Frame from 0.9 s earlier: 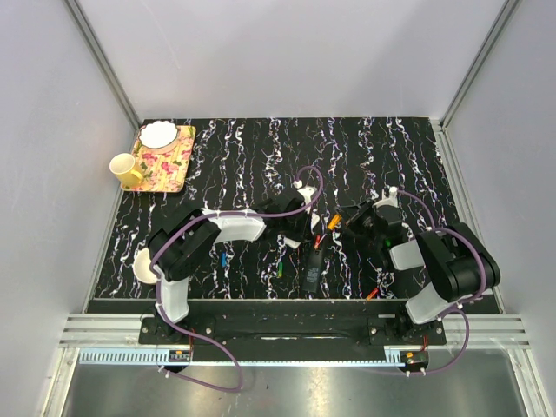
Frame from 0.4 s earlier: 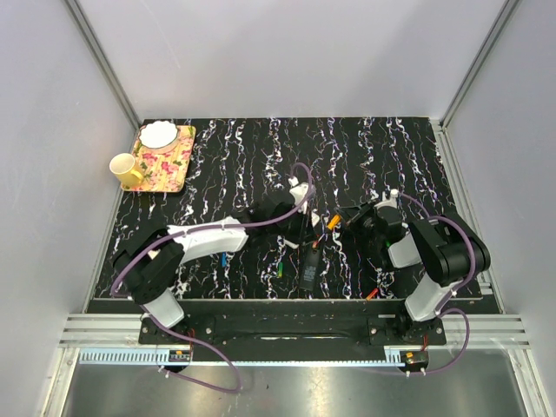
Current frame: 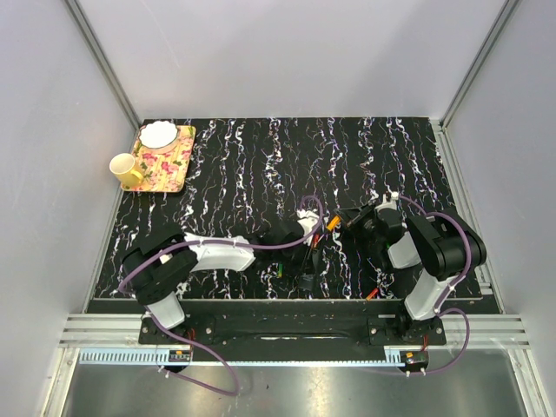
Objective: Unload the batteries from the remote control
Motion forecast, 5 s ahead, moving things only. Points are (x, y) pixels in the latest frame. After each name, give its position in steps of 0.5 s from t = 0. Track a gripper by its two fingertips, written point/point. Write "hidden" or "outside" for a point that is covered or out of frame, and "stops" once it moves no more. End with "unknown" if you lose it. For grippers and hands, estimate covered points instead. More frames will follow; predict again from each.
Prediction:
orange-handled screwdriver: (331, 225) (331, 226) (330, 227) (330, 227) (331, 226) (334, 223) (336, 221) (325, 218) (325, 221) (324, 221) (319, 225)
right gripper: (336, 213)/(341, 222) (335, 213)/(341, 222) (336, 215)/(341, 224) (335, 216)/(341, 225) (336, 214)/(342, 223) (338, 210)/(345, 220) (340, 207)/(347, 216) (326, 204)/(333, 216) (326, 207)/(332, 219) (326, 207)/(331, 219) (323, 211)/(329, 222)

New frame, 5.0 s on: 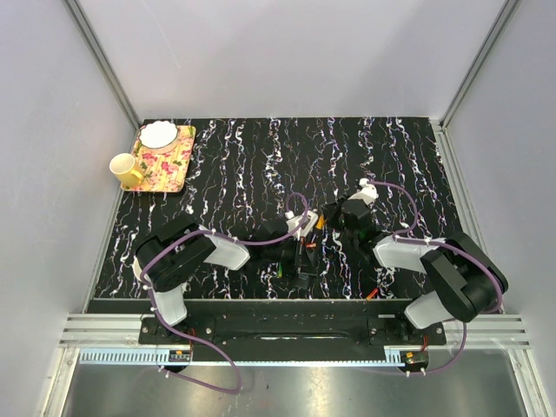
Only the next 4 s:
orange-handled screwdriver: (319, 225) (319, 225) (322, 219) (332, 214) (335, 227) (330, 234) stops
red-orange battery: (309, 245) hidden hidden hidden (298, 249) stops
left gripper: (310, 275)/(315, 253) (310, 275)/(315, 253) (309, 264)/(318, 246) (294, 248)/(308, 232) (274, 244)/(286, 226) (270, 244)/(281, 225) (269, 244)/(281, 226) (256, 238)/(257, 212) (236, 233)/(231, 206)
right gripper: (322, 211)/(328, 222) (321, 210)/(328, 222) (324, 203)/(331, 216) (334, 199)/(341, 211) (335, 212)/(343, 221) (327, 216)/(339, 225) (322, 210)/(340, 221) (335, 197)/(348, 211) (370, 193)/(377, 211)

